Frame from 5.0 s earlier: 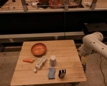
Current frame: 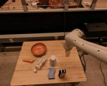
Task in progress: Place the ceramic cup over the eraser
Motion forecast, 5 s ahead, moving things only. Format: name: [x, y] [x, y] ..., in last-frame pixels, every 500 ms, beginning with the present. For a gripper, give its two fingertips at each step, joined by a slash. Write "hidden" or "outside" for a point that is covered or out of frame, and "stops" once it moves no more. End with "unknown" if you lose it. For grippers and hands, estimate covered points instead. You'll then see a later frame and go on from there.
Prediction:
robot gripper: [66, 55]/[67, 57] [64, 55]/[66, 57] [63, 55]/[65, 57] [61, 56]/[64, 57] [59, 56]/[63, 58] [57, 56]/[61, 58] [55, 56]/[60, 58] [53, 57]/[59, 59] [51, 57]/[58, 59] [50, 58]/[57, 60] [48, 59]/[57, 61]

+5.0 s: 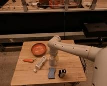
white ceramic cup: [53, 61] [53, 61] [54, 60] [55, 60] [55, 60] [56, 60] [56, 59] [57, 59] [58, 59] [58, 58] [59, 58]
robot gripper: [48, 59]/[57, 61] [49, 59]/[58, 61] [50, 58]/[59, 61] [50, 58]/[59, 60] [51, 57]/[60, 60] [52, 57]/[60, 60] [52, 56]/[61, 59] [53, 56]/[62, 59] [54, 55]/[62, 59] [54, 55]/[63, 59] [55, 54]/[64, 58]

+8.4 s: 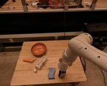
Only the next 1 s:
white ceramic cup: [64, 65] [64, 68] [64, 70]
robot gripper: [60, 62]/[69, 66] [60, 64]/[70, 68] [60, 67]/[70, 70]

